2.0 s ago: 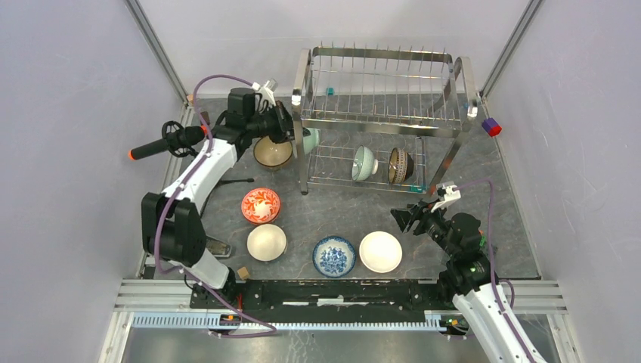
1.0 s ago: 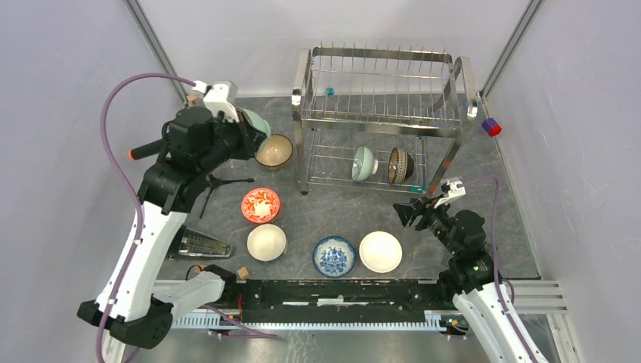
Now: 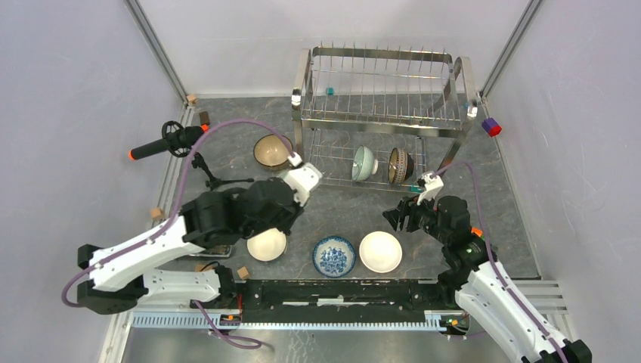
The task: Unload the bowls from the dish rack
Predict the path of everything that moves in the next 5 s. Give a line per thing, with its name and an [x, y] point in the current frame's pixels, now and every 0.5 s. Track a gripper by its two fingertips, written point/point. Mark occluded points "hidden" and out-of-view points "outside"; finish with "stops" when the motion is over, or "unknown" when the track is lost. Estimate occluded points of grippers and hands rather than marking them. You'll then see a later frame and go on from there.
plain pale green bowl: hidden [313, 196] [316, 209] [320, 214] [322, 216] [324, 218] [349, 218] [384, 216] [421, 211] [444, 203] [460, 188]
robot's left gripper: [301, 208]/[302, 209] [321, 224]/[321, 225] [315, 234]/[315, 236] [317, 237]/[317, 238] [321, 236]/[321, 238] [322, 238]/[321, 239] [328, 220]/[326, 248] [320, 200]/[331, 235] [308, 191]/[326, 223] stops
robot's right gripper: [384, 213]/[398, 207] [373, 207]/[386, 199] [346, 209]/[359, 197] [337, 209]/[352, 197] [337, 210]/[350, 200] [339, 208]/[342, 205] [347, 208]/[347, 208] [392, 204]/[392, 204] [446, 203]/[446, 203] [470, 202]/[470, 202] [480, 196]/[480, 196]

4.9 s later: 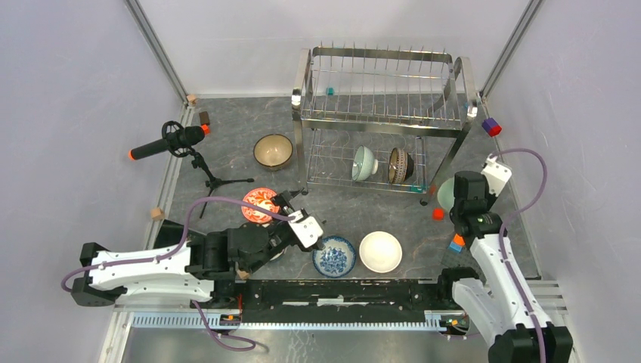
plain pale green bowl: [456, 195] [472, 167] stops
robot's left gripper: [305, 189]/[325, 219] [302, 187]/[323, 216] [303, 188]/[323, 217] [304, 190]/[324, 219] [304, 190]/[323, 219] [301, 189]/[321, 217] [304, 191]/[324, 219] [337, 197]/[362, 219] [343, 172]/[370, 181] [346, 166]/[368, 171] [361, 165]/[374, 168]
robot's right gripper: [479, 201]/[479, 201] [493, 178]/[493, 178] [481, 178]/[481, 178] [480, 175]/[481, 176] [479, 165]/[489, 178] [477, 143]/[490, 158] [459, 179]/[473, 192] [424, 202]/[440, 208] [406, 211]/[421, 213] stops

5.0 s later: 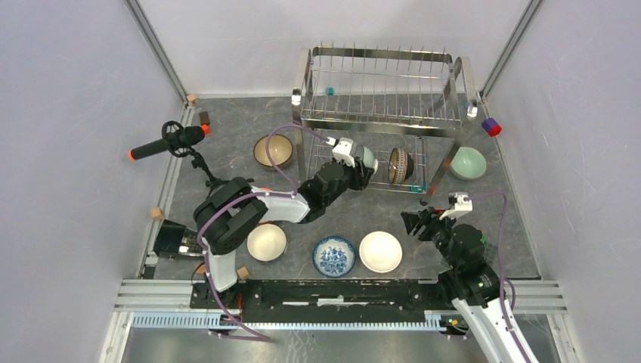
footed pale green bowl: [365, 162] [366, 161] [367, 162] [362, 166] [358, 167] [356, 168] [352, 168] [355, 168] stops
robot's left gripper: [365, 166]/[374, 169] [369, 166]/[372, 167] [367, 166]/[370, 167] [365, 164]/[367, 164] [360, 161]/[360, 161] [358, 166]/[358, 166] [360, 168]/[360, 168] [357, 173]/[365, 177] [348, 179]/[365, 187] [341, 172]/[362, 178] [341, 184]/[358, 173]

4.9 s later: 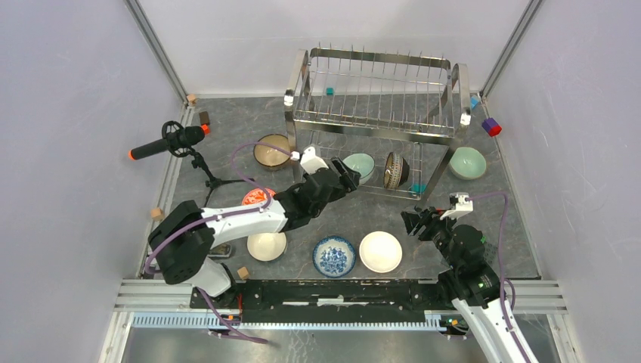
footed pale green bowl: [358, 168] [358, 168] [359, 168] [362, 167] [350, 172] [330, 182] [307, 197] [308, 209] [315, 213] [316, 216] [318, 219]
robot's left gripper: [340, 183]/[359, 174] [344, 183]/[352, 173] [348, 181]/[349, 180] [349, 178]/[349, 178] [345, 170]/[345, 170] [308, 189]/[308, 189] [289, 190]/[289, 190] [292, 202]/[292, 202] [297, 209]/[297, 209] [295, 211]/[295, 211] [299, 215]/[299, 215]
robot's right gripper: [402, 212]/[416, 212] [401, 212]/[416, 212] [401, 213]/[415, 212] [401, 213]/[415, 212] [403, 212]/[419, 211] [397, 210]/[414, 203] [374, 216]/[386, 207] [358, 229]/[371, 218] [346, 220]/[362, 210] [330, 212]/[348, 204] [329, 213]/[342, 207]

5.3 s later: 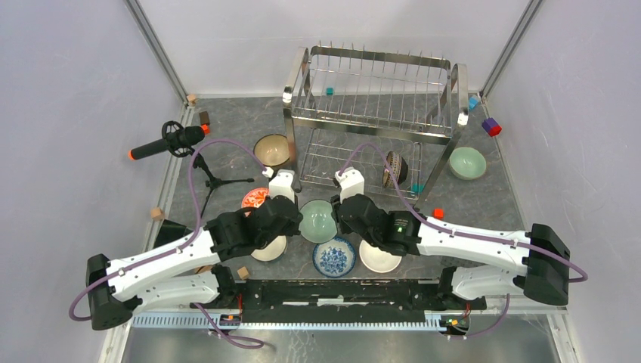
footed pale green bowl: [319, 221] [321, 221] [357, 224] [433, 117] [478, 103] [523, 91] [515, 113] [477, 152] [469, 157] stops
robot's left gripper: [301, 215]/[301, 215] [303, 215]/[305, 216] [288, 207]/[316, 210] [281, 200]/[309, 202] [293, 197]/[321, 200] [303, 201]/[329, 205] [304, 211]/[329, 214] [303, 219]/[328, 221] [306, 220]/[330, 221] [307, 222]/[331, 223] [311, 221]/[335, 222]
robot's right gripper: [334, 212]/[341, 209] [338, 210]/[338, 210] [371, 207]/[371, 207] [455, 105]/[455, 105] [509, 41]/[509, 41] [592, 46]/[592, 46] [511, 158]/[511, 158] [493, 164]/[493, 164] [480, 170]/[480, 170] [479, 167]/[483, 171] [480, 161]/[489, 170]

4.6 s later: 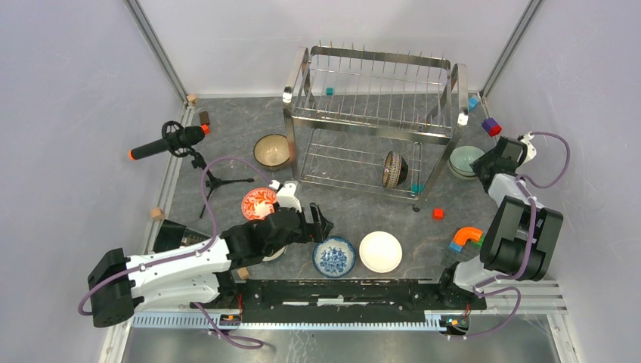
robot's left gripper: [307, 222]/[332, 224] [316, 219]/[340, 220] [341, 204]/[366, 208] [372, 176]/[395, 187] [388, 172]/[406, 180] [398, 174]/[401, 175] [396, 178]/[399, 179] [395, 175]/[397, 176] [401, 168]/[402, 168] stops
robot's right gripper: [478, 165]/[484, 171] [482, 160]/[490, 169] [475, 166]/[483, 175] [458, 186]/[466, 199] [451, 180]/[459, 192] [441, 181]/[449, 192] [439, 181]/[447, 192] [434, 181]/[448, 192] [442, 165]/[463, 172] [429, 163]/[450, 166] [432, 159]/[448, 164]

